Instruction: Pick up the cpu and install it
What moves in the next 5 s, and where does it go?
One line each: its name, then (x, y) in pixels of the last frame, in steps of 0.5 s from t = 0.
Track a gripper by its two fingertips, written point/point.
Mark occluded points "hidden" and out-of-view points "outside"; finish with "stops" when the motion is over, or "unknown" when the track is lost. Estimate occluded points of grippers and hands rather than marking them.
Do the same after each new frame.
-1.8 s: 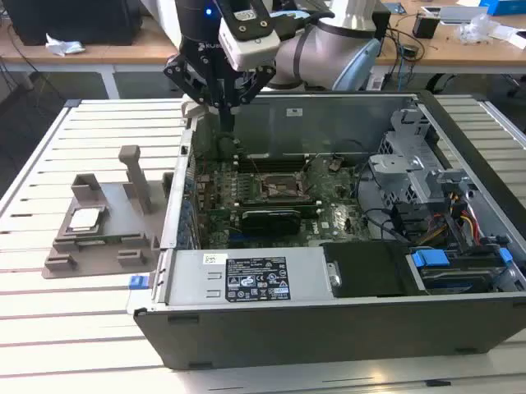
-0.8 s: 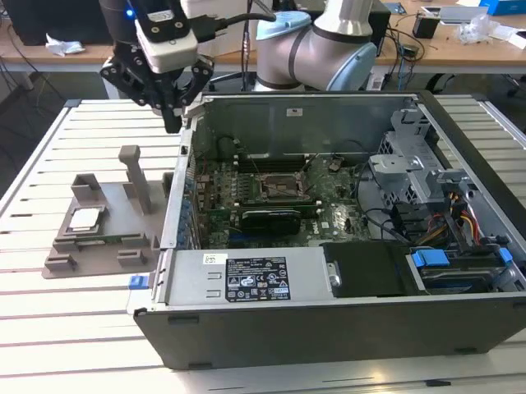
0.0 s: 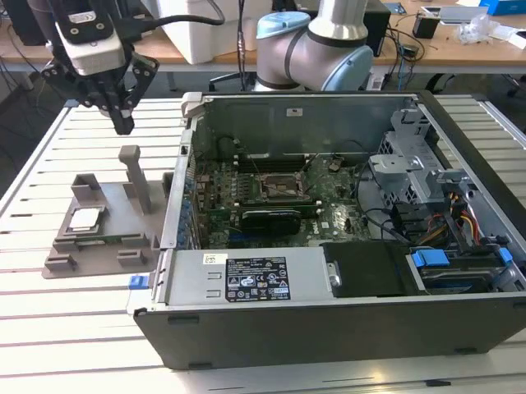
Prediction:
gripper: (129, 131)/(129, 131) (114, 131)/(113, 131) (96, 132)/(95, 132) (77, 132)/(77, 132) (55, 133)/(55, 133) (37, 134)/(37, 134) (29, 135)/(28, 135) stops

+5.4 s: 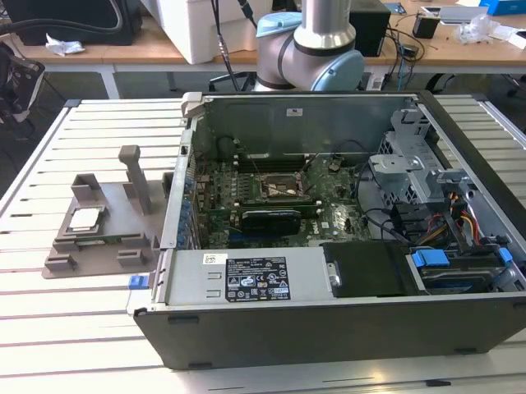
gripper: (26, 135)/(26, 135) (27, 135)/(26, 135) (44, 133)/(4, 135) (46, 136)/(5, 140) (51, 145)/(11, 148) (55, 154)/(17, 157) (59, 160)/(21, 164) (63, 169)/(27, 172) (66, 174)/(30, 178) (69, 180)/(34, 183) (72, 186)/(38, 189)

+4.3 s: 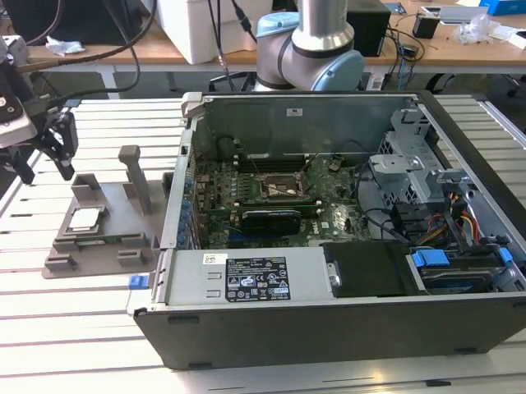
gripper: (68, 178)/(32, 181) (71, 183)/(36, 186) (75, 189)/(41, 193) (79, 194)/(45, 197) (84, 198)/(51, 202) (90, 202)/(58, 205) (94, 206)/(62, 210) (97, 210)/(66, 214) (98, 214)/(68, 218) (99, 217)/(69, 221) (99, 218)/(69, 222)

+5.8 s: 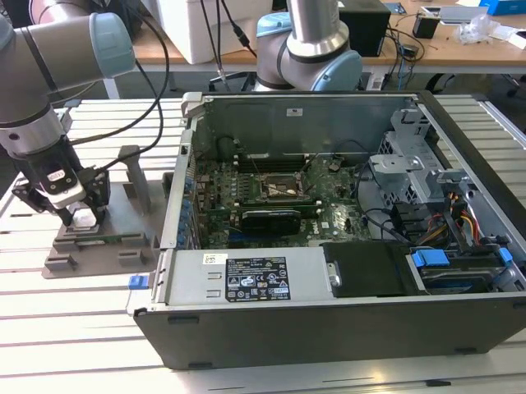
silver square CPU: (85, 218) (85, 218) (83, 215) (77, 208) (72, 199) (66, 189) (60, 181) (56, 172) (51, 164) (46, 156) (46, 149)
gripper: (99, 219)/(69, 222) (97, 219)/(71, 222) (97, 219)/(70, 222) (91, 208)/(63, 211) (87, 200)/(59, 203) (83, 190)/(53, 193) (77, 180)/(47, 183) (72, 169)/(40, 172) (68, 162)/(36, 165) (65, 156)/(32, 159) (59, 144)/(25, 147)

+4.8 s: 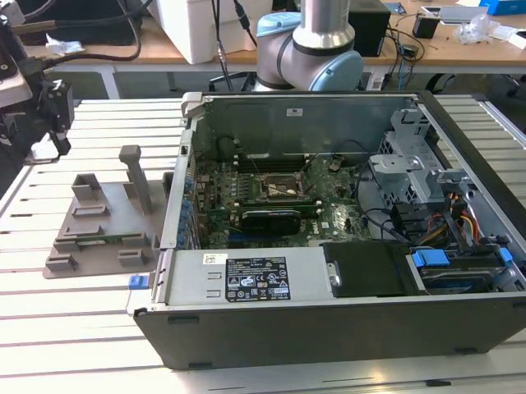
silver square CPU: (44, 151) (50, 145) (56, 139) (63, 134) (69, 128) (90, 125) (120, 125) (147, 124) (171, 124) (194, 123) (214, 125)
gripper: (62, 150)/(29, 153) (55, 137)/(21, 140) (51, 128)/(15, 131) (58, 127)/(22, 130) (81, 127)/(46, 130) (112, 126)/(77, 129) (140, 126)/(106, 128) (168, 125)/(134, 128) (191, 125)/(158, 128) (217, 125)/(184, 127) (230, 126)/(198, 129)

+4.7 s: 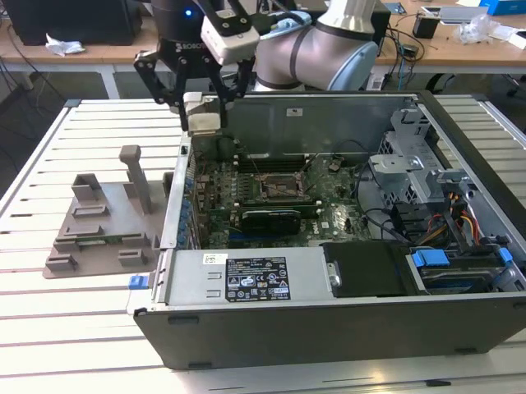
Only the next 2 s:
silver square CPU: (204, 123) (220, 127) (237, 131) (253, 135) (266, 138)
gripper: (223, 125)/(190, 127) (237, 128)/(205, 130) (261, 133)/(231, 135) (276, 136)/(247, 138) (280, 141)/(252, 143)

